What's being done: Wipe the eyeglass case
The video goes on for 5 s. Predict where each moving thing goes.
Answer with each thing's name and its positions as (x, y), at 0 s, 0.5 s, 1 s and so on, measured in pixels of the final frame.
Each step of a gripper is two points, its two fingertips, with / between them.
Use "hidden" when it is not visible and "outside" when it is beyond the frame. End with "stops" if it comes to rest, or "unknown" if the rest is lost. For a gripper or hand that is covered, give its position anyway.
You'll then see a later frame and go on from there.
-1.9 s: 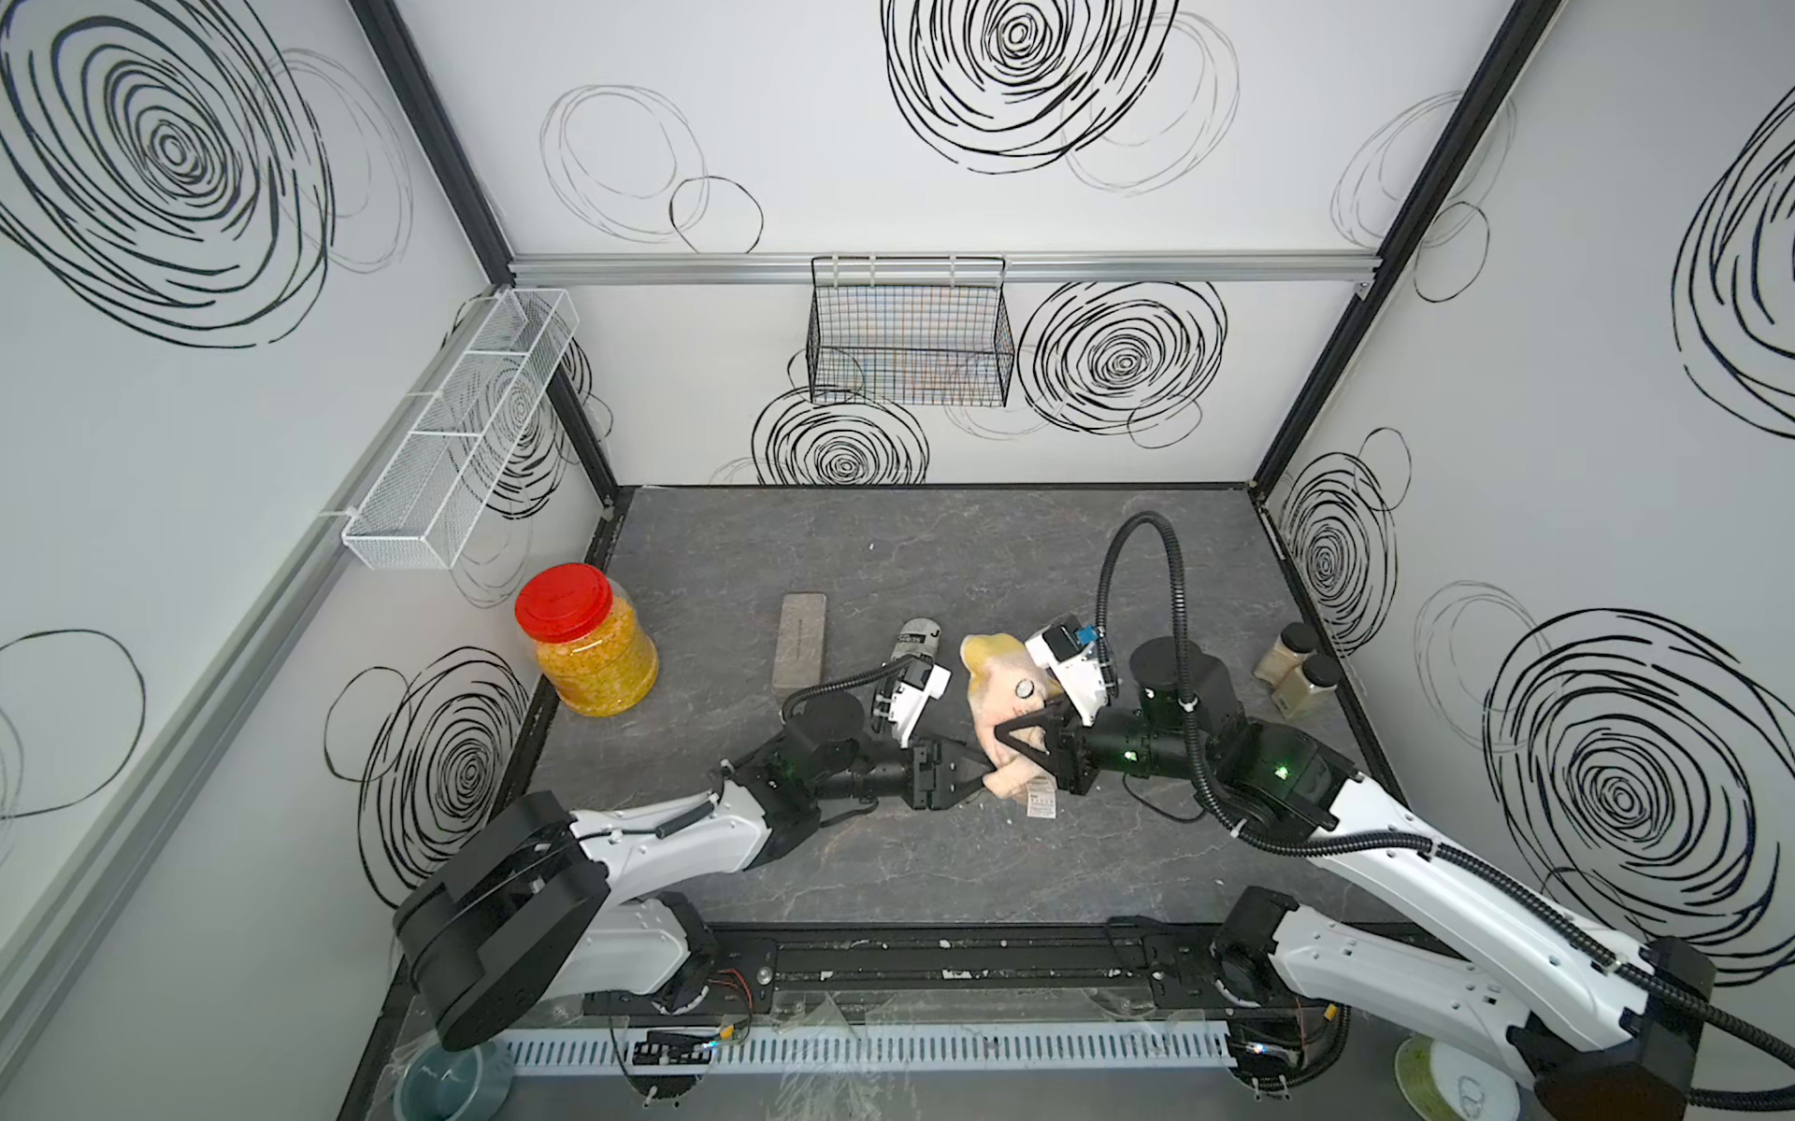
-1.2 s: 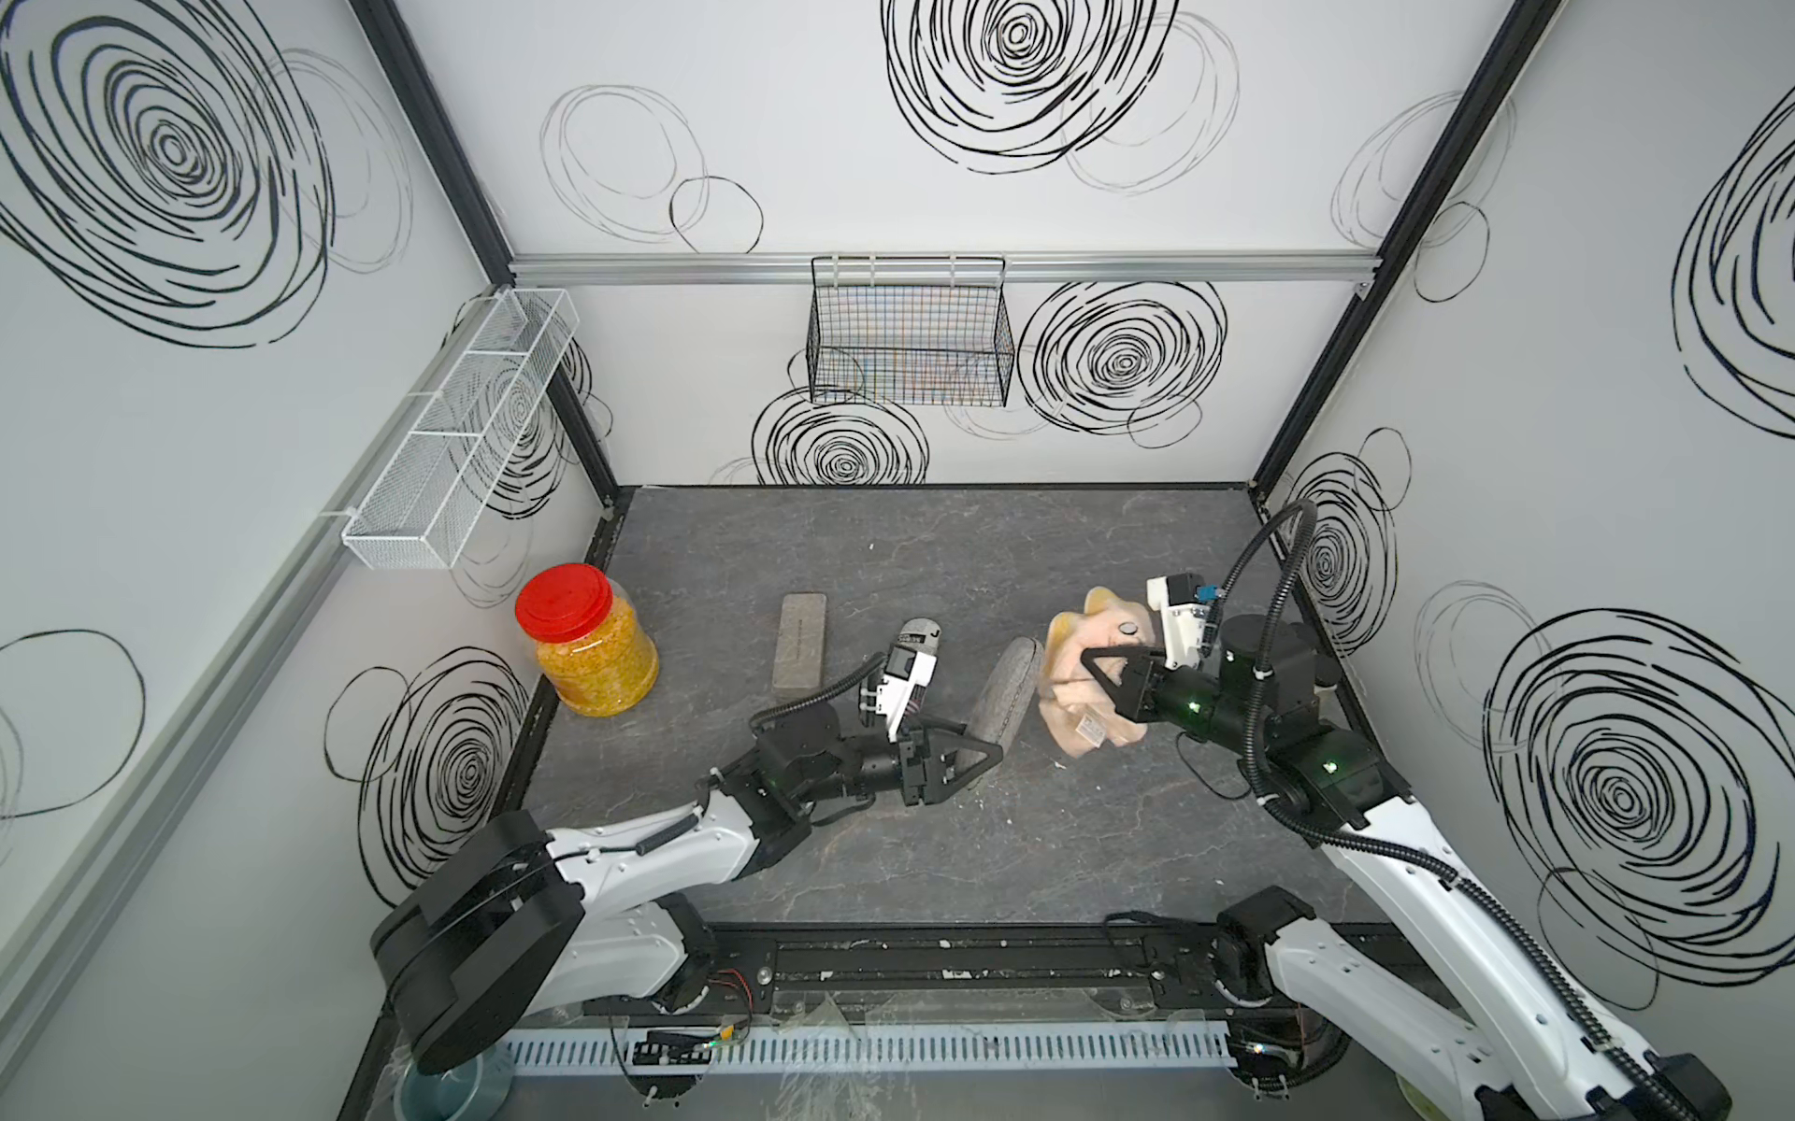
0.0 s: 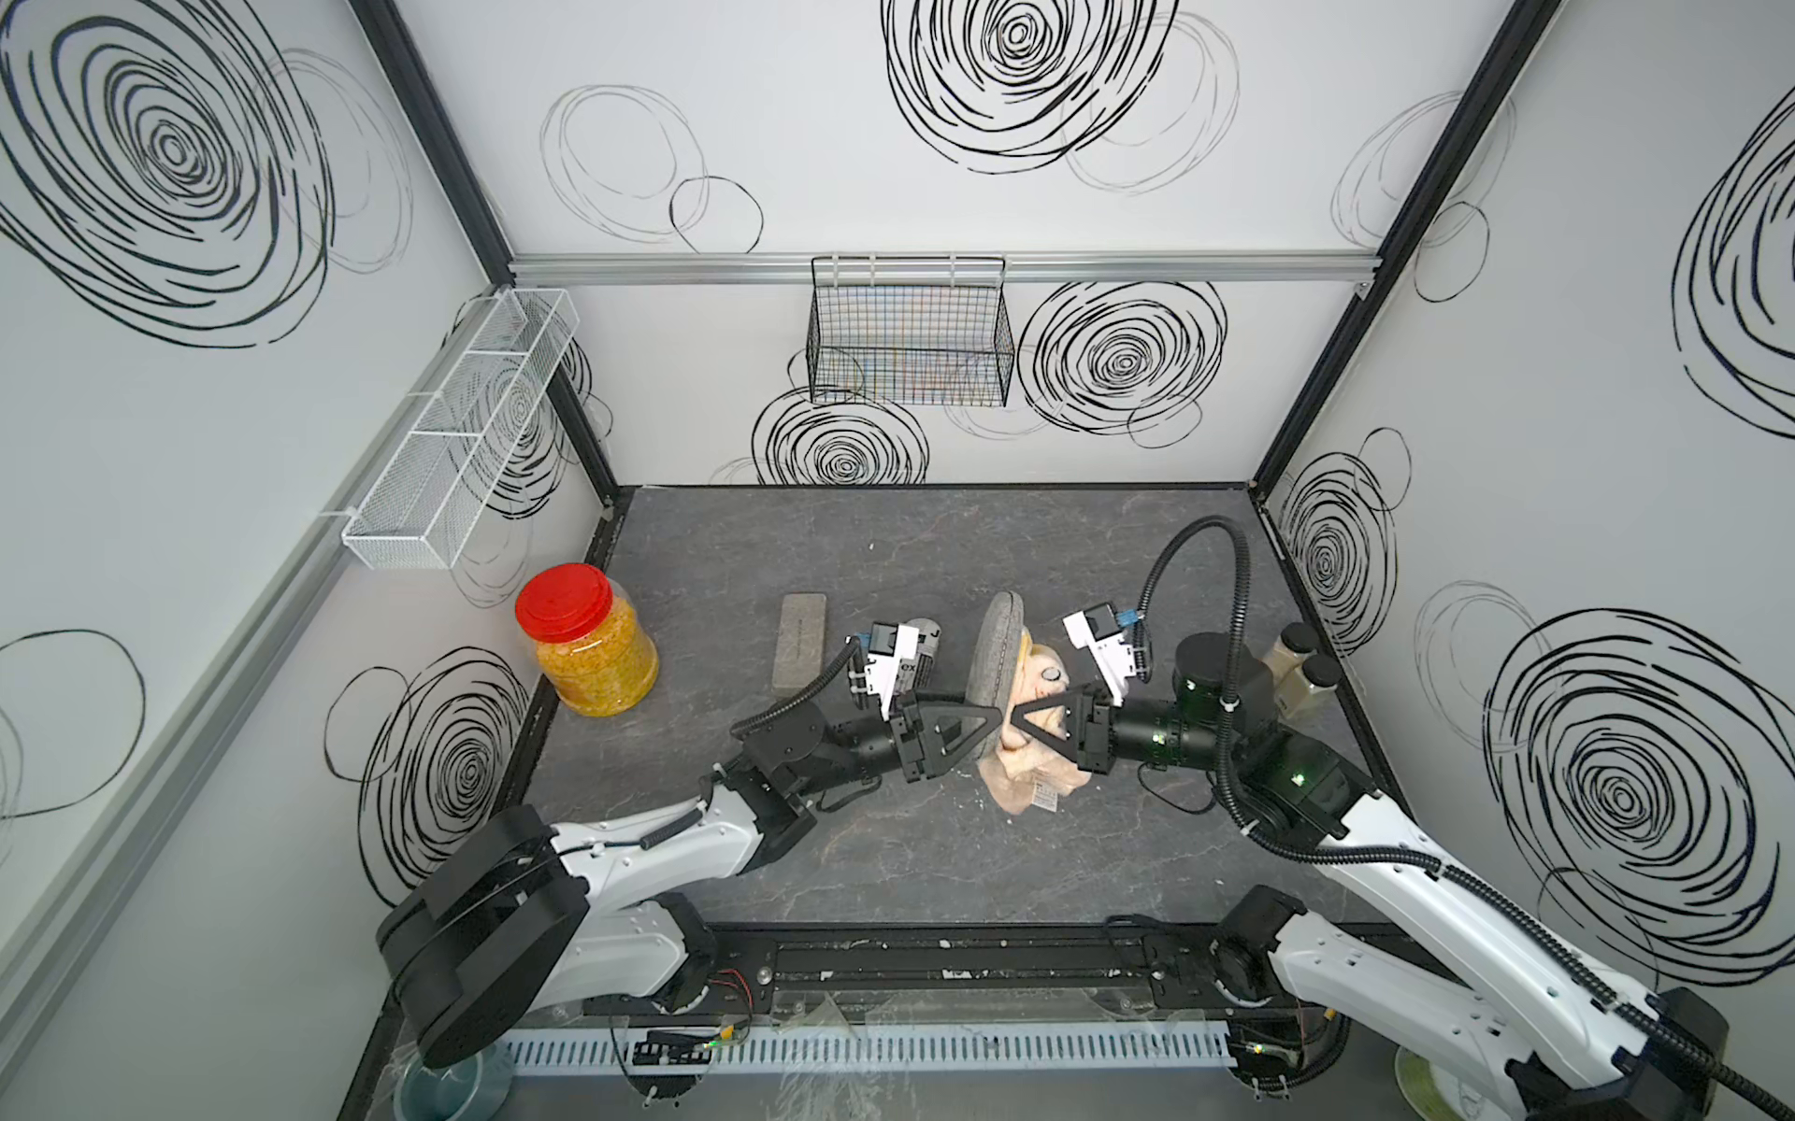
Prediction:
grey oval eyeglass case: (996, 659) (1000, 684) (997, 694) (999, 712) (1009, 728) (1013, 741) (1016, 749) (1018, 751) (1019, 754) (1030, 757) (1054, 763)
peach and yellow cloth: (1035, 726) (1074, 675) (1074, 697) (1069, 675) (1089, 655) (1070, 658) (1065, 667) (1060, 668) (1059, 663) (1085, 681) (1124, 667)
robot's left gripper: (994, 707)/(1002, 720) (989, 735)/(1000, 750) (986, 738)/(998, 754) (989, 757)/(1001, 774) (994, 773)/(1005, 792) (1000, 780)/(1011, 800) (1003, 786)/(1014, 806) (1004, 788)/(1016, 808) (1005, 790)/(1017, 811) (1005, 783)/(1025, 809) (994, 771)/(1018, 822)
robot's right gripper: (1009, 716)/(1012, 714) (1062, 648)/(1066, 646) (1031, 746)/(1034, 744) (1055, 669)/(1057, 666) (1060, 653)/(1064, 652) (1064, 648)/(1066, 646) (1063, 650)/(1065, 649) (1053, 665)/(1057, 665) (1052, 656)/(1054, 654) (1080, 674)/(1087, 674) (1116, 654)/(1123, 654)

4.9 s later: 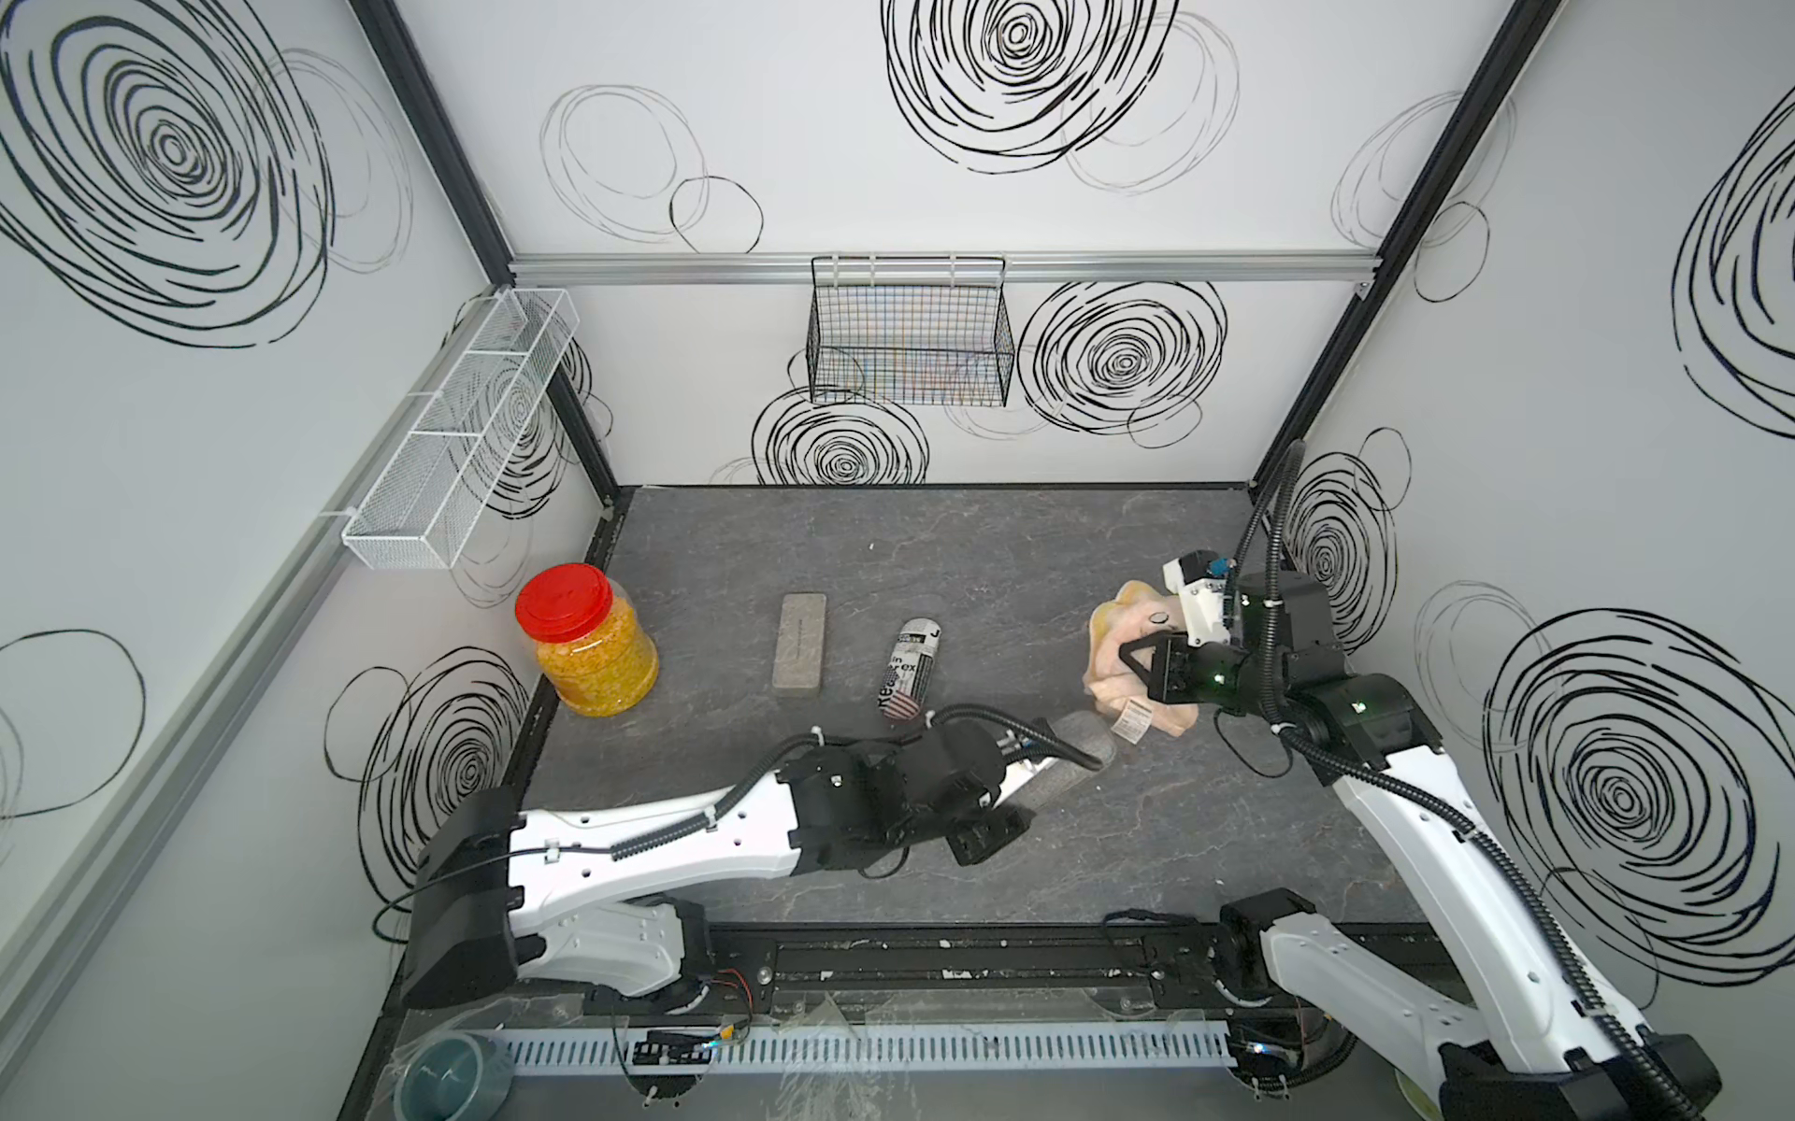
grey oval eyeglass case: (1057, 759) (1040, 779) (1029, 791) (1029, 793) (1027, 790) (1024, 788) (1024, 788) (1003, 738) hidden hidden hidden
peach and yellow cloth: (1139, 659) (1067, 701) (1039, 727) (1057, 729) (1024, 724) (1009, 728) (1048, 729) (1143, 723) stops
robot's left gripper: (1002, 764)/(1030, 814) (976, 769)/(992, 819) (976, 777)/(987, 826) (977, 778)/(988, 827) (976, 778)/(987, 826) (976, 779)/(986, 828) (976, 779)/(987, 828) (956, 753)/(987, 795) (958, 696)/(1000, 714) (964, 703)/(1004, 716) (986, 701)/(1030, 714)
robot's right gripper: (1122, 652)/(1130, 652) (1060, 704)/(1064, 703) (973, 737)/(978, 735) (1040, 725)/(1046, 724) (1007, 730)/(1013, 729) (1006, 734)/(1012, 732) (1032, 731)/(1039, 730) (1136, 716)/(1145, 717) stops

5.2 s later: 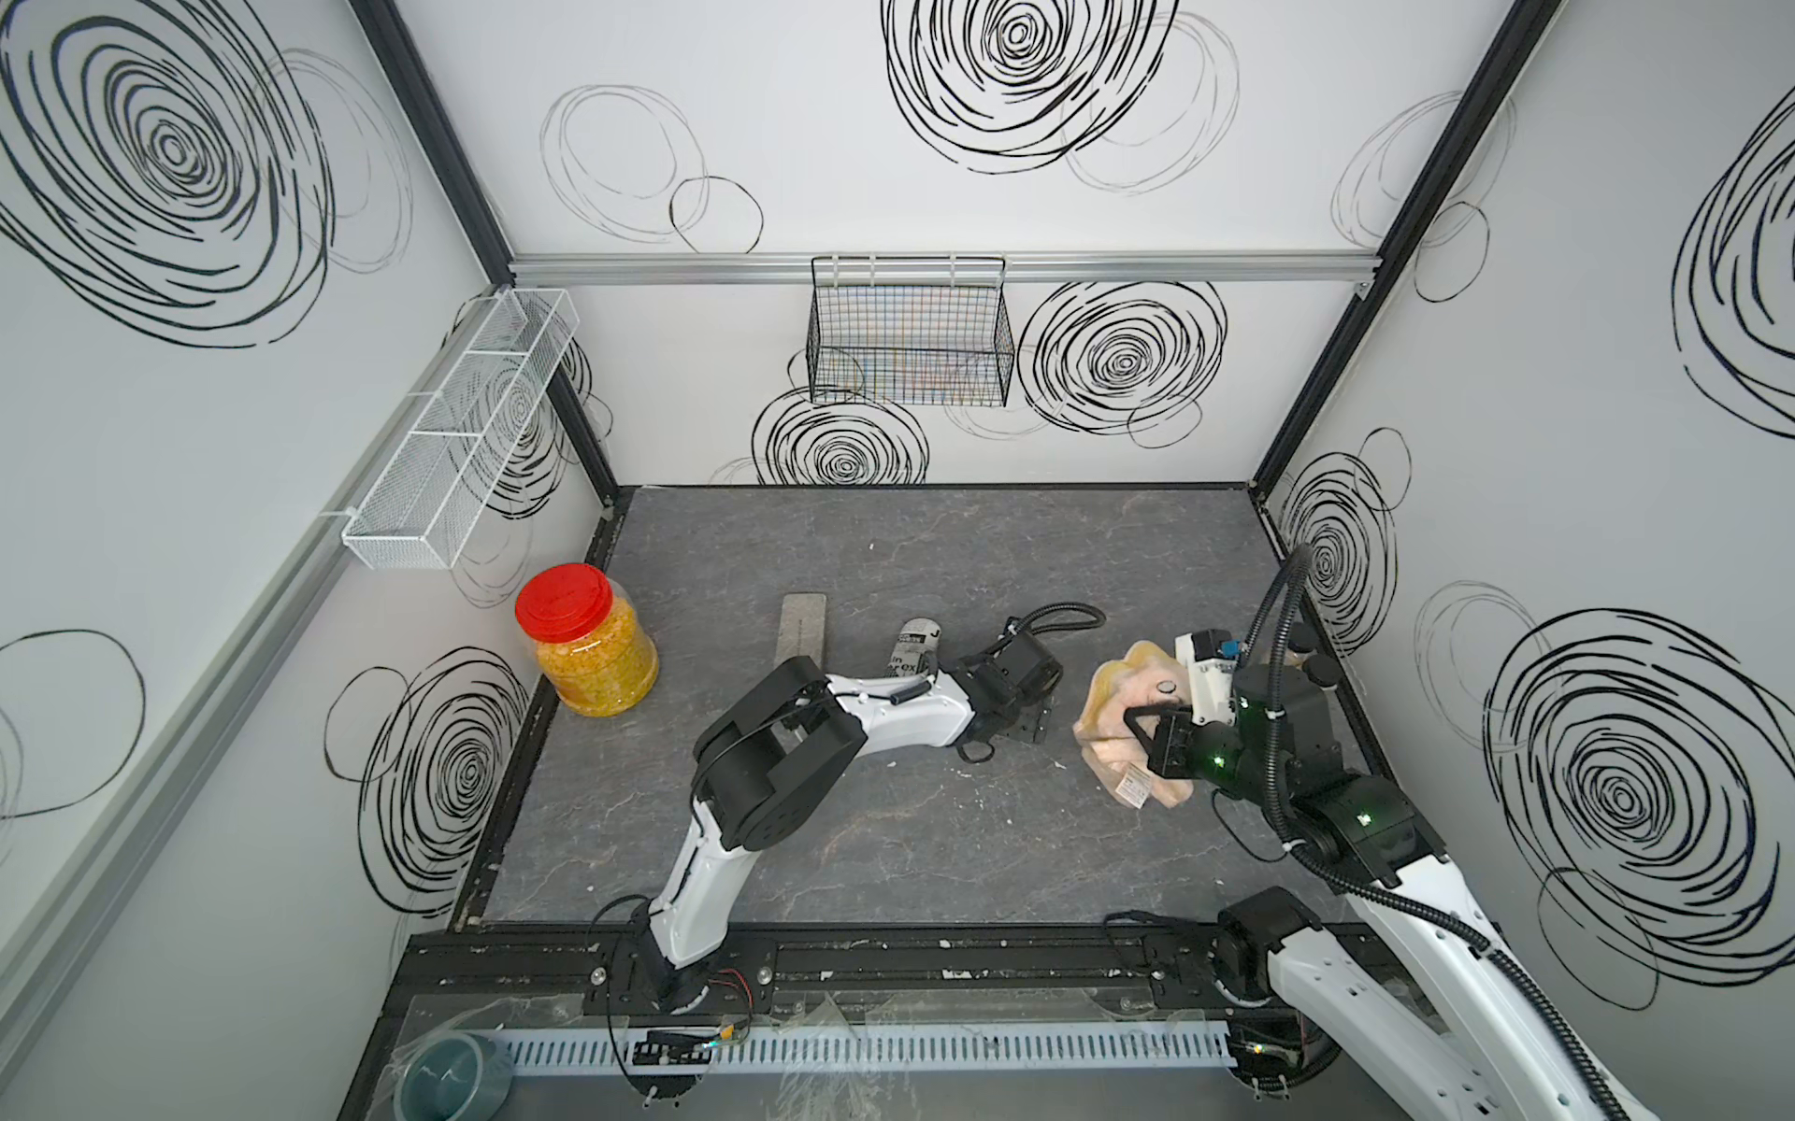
peach and yellow cloth: (1133, 723) (1067, 748) (1001, 773) (948, 802) (951, 824) stops
robot's left gripper: (988, 698)/(1040, 713) (976, 658)/(1045, 676) (858, 692)/(924, 703) (850, 721)/(902, 731) (882, 762)/(923, 775) (754, 697)/(819, 682) (652, 681)/(725, 654) (670, 674)/(743, 664) (686, 640)/(756, 635) (688, 637)/(758, 633) unknown
robot's right gripper: (1128, 715)/(1135, 715) (1080, 741)/(1086, 740) (974, 788)/(980, 785) (923, 787)/(968, 765) (961, 776)/(1009, 753) (1066, 684)/(1138, 678) (1153, 654)/(1230, 671) (1192, 659)/(1267, 683) (1185, 640)/(1258, 659) (1163, 632)/(1231, 643) unknown

